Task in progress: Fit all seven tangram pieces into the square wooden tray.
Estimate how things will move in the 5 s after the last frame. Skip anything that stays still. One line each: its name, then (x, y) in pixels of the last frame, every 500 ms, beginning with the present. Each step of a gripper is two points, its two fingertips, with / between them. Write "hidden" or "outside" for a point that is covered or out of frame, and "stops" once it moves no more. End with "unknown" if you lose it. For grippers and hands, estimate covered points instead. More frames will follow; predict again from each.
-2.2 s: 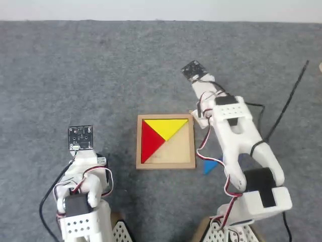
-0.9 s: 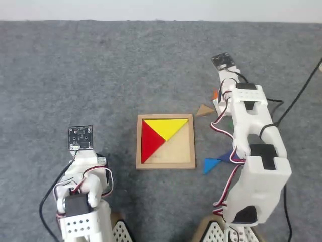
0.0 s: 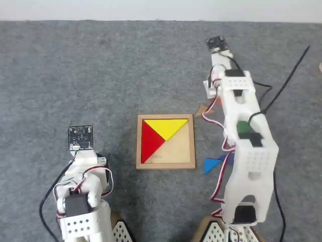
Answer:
orange parallelogram: (219, 95) (242, 96) hidden (243, 99) hidden hidden (218, 111) (215, 112) (214, 112) (213, 112) (219, 111)
right gripper: (213, 94)/(220, 92) (238, 92)/(246, 91) (230, 101)/(240, 97) (237, 97)/(246, 93) (234, 99)/(243, 94) (228, 103)/(237, 97) (216, 111)/(225, 104) (206, 111)/(216, 104) (216, 111)/(226, 105) (210, 115)/(219, 106) (214, 113)/(224, 105)

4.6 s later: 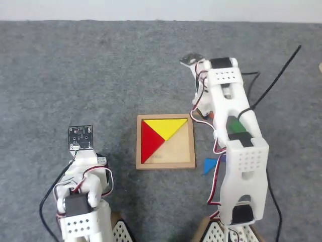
orange parallelogram: (213, 112) (220, 111) (224, 110) (226, 110) (226, 110) (225, 110) (224, 111) (190, 123) (177, 141) stops
right gripper: (207, 115)/(217, 107) (216, 112)/(225, 105) (219, 112)/(229, 105) (221, 109)/(231, 104) (219, 110)/(230, 105) (217, 111)/(227, 106) (219, 111)/(229, 107) (190, 127)/(197, 118) (181, 146)/(181, 136) (182, 144)/(181, 132) (193, 127)/(196, 117)

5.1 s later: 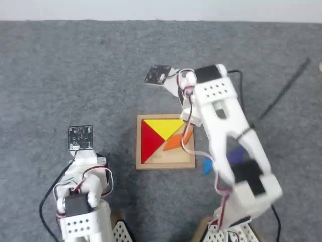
orange parallelogram: (178, 141) (178, 141) (177, 142) (176, 144) (175, 147) hidden (178, 147) (180, 146) (181, 143) (182, 139) hidden
right gripper: (196, 123)/(200, 113) (185, 146)/(190, 140) (183, 144)/(187, 139) (181, 144)/(185, 140) (174, 149)/(178, 145) (159, 153)/(164, 150) (168, 147)/(172, 145) (173, 148)/(177, 146) (177, 141)/(181, 141) (181, 135)/(185, 136) (177, 143)/(181, 142)

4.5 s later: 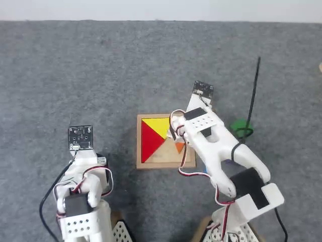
square wooden tray: (166, 141) (166, 140) (167, 140) (168, 141) (168, 142) (168, 142) (169, 141) (170, 141) (172, 140) (175, 139) (176, 139)
large red triangle: (150, 141) (151, 141) (152, 141) (152, 141) (152, 141) (153, 141) (153, 141) (153, 140) (156, 139) (159, 137) (160, 137)
large yellow triangle: (165, 126) (165, 125) (165, 125) (166, 126) (168, 127) (168, 126) (168, 126) (169, 126) (172, 124) (175, 123) (177, 123)
orange parallelogram: (182, 139) hidden hidden hidden (185, 153) (190, 144) (187, 141) (183, 138) (188, 139) (192, 140) (194, 140)
right gripper: (181, 135)/(185, 136) (177, 143)/(181, 142) (174, 152)/(177, 148) (172, 155)/(175, 151) (174, 151)/(178, 148) (185, 136)/(189, 134) (182, 132)/(187, 131) (180, 129)/(184, 128) (184, 128)/(188, 127) (188, 127)/(193, 126) (189, 131)/(194, 129)

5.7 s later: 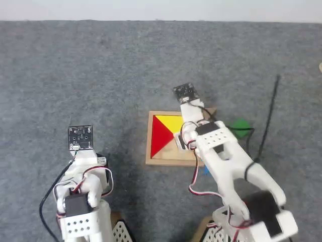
square wooden tray: (176, 139) (176, 139) (178, 139) (196, 137) (206, 137) (207, 137) (207, 137) (207, 137) (207, 137) (207, 137) (194, 134)
large red triangle: (160, 137) (160, 137) (162, 137) (181, 135) (190, 135) (191, 135) (192, 135) (192, 135) (192, 135) (192, 135) (179, 130)
large yellow triangle: (177, 123) (177, 123) (178, 123) (196, 122) (206, 122) (206, 122) (207, 122) (206, 122) (206, 122) (206, 122) (194, 118)
orange parallelogram: (194, 140) (195, 140) (197, 140) (215, 140) (223, 140) (222, 140) (222, 139) (222, 132) (223, 131) (224, 131) (210, 129)
small tan triangle: (209, 110) (209, 110) hidden (225, 106) hidden hidden hidden (225, 106) (225, 106) (225, 106) hidden
small light blue triangle: (210, 164) (210, 164) (212, 164) (225, 167) (232, 169) stops
right gripper: (189, 143)/(194, 141) (192, 140)/(197, 139) (197, 138)/(201, 137) (215, 135)/(219, 134) (222, 135)/(226, 135) (219, 137)/(224, 137) (221, 138)/(225, 137) (223, 131)/(227, 130) (230, 131)/(235, 131) (232, 136)/(236, 136) (215, 139)/(220, 139)

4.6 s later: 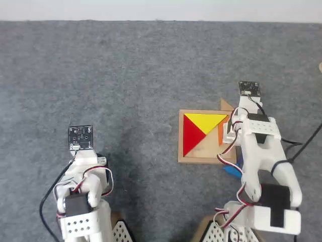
square wooden tray: (207, 137) (191, 133) (180, 130) stops
large red triangle: (192, 135) (175, 129) (165, 126) stops
large yellow triangle: (206, 122) (192, 117) (182, 114) stops
orange parallelogram: (224, 131) (207, 129) (196, 126) (196, 126) (196, 126) (196, 126) (196, 126) hidden hidden hidden (197, 128)
small tan triangle: (225, 106) hidden (223, 106) hidden hidden hidden hidden hidden hidden (185, 130) (185, 130)
right gripper: (231, 138)/(236, 138) (211, 140)/(216, 139) (202, 129)/(207, 127) (220, 115)/(226, 113) (225, 112)/(233, 109) (218, 110)/(228, 105) (220, 108)/(228, 103) (197, 118)/(204, 116) (167, 132)/(175, 132) (180, 127)/(188, 129) (180, 126)/(189, 129)

